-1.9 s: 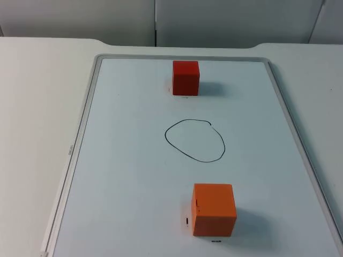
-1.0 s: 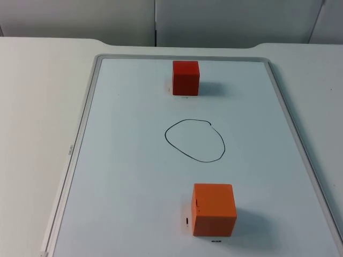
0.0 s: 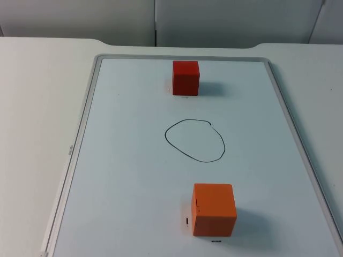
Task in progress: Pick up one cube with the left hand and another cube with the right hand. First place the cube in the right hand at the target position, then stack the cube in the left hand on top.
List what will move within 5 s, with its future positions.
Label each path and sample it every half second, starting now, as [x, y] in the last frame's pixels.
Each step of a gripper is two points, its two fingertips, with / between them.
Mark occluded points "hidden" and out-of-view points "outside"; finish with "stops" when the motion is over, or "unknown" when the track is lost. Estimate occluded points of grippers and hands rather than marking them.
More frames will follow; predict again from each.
robot's left gripper: outside outside outside outside outside outside [154, 34]/[197, 36] [170, 68]/[211, 71] [170, 77]/[210, 79] [179, 76]/[203, 76] [179, 9]/[207, 10]

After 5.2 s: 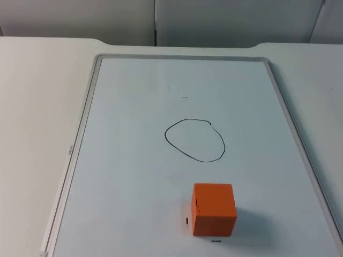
red cube: hidden hidden hidden hidden [4, 82] [5, 93] [6, 104] [6, 110] stops
robot's right gripper: outside outside outside outside outside outside outside [231, 241]/[237, 180] [186, 218]/[195, 167] [212, 215]/[218, 170] [220, 246]/[221, 202]

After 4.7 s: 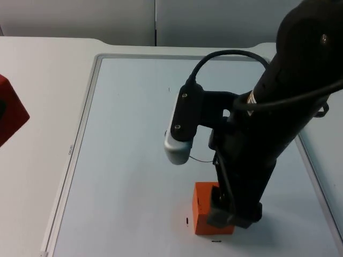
orange cube: [215, 208] [211, 210] [206, 130] [280, 60] [334, 6] [291, 30] [213, 96] [218, 126] [210, 133] [204, 132] [203, 131]
robot's right gripper: [213, 219]/[217, 173] [217, 238]/[218, 208] [211, 155]/[218, 126] outside outside [265, 77]/[292, 59] [207, 116]/[230, 102] [207, 142]/[229, 130] [200, 149]/[221, 138] [195, 151]/[216, 141] [194, 150]/[215, 141]

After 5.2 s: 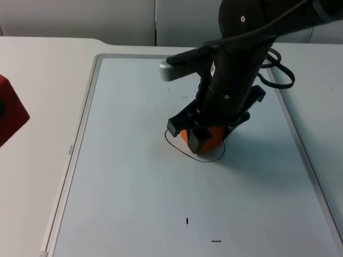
red cube: [6, 110] [6, 110] [6, 110] [6, 110] [10, 105] [95, 89] [186, 86] [207, 97] [204, 99] [202, 101] [203, 105]
robot's left gripper: outside outside outside outside outside [76, 72]/[108, 89] [181, 72]/[208, 89] [213, 89]/[234, 107] [196, 89]/[215, 105] [200, 97]/[219, 111] [200, 99]/[219, 114]
robot's right gripper: [193, 149]/[214, 139] [179, 132]/[213, 118] outside outside stops

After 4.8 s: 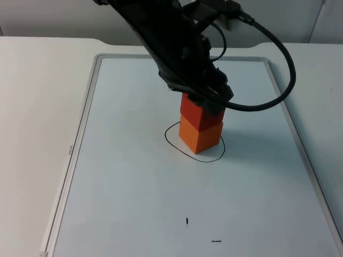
robot's left gripper: [200, 99]/[219, 113] [197, 96]/[222, 116] [211, 3]/[253, 27] outside outside outside stops

